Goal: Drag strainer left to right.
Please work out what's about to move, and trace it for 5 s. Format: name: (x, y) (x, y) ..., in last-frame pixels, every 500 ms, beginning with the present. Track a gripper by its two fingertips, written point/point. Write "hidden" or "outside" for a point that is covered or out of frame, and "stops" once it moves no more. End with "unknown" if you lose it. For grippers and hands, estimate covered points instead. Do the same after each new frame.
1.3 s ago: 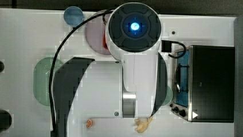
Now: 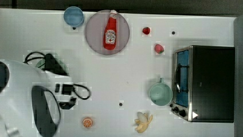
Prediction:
green oval strainer: (51, 81) (51, 81) (51, 81) (54, 82) (57, 82) (65, 79) (77, 77) (95, 78) (108, 80) (123, 81) (133, 81)
gripper: (71, 98)/(58, 79) (48, 101)/(42, 83) (57, 94)/(55, 78) (68, 90)/(68, 75) (71, 90)/(70, 75) (76, 86)/(76, 71) (89, 83)/(90, 68) (105, 86)/(106, 72) (117, 88)/(119, 73) (131, 87)/(132, 73) (144, 91)/(146, 76)

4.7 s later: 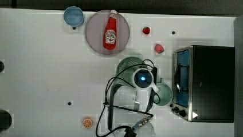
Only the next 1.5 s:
green oval strainer: (131, 81) (135, 81) stops
gripper: (140, 88)/(141, 74) (139, 94)/(137, 78) (130, 90)/(120, 72) (146, 98)/(129, 75)

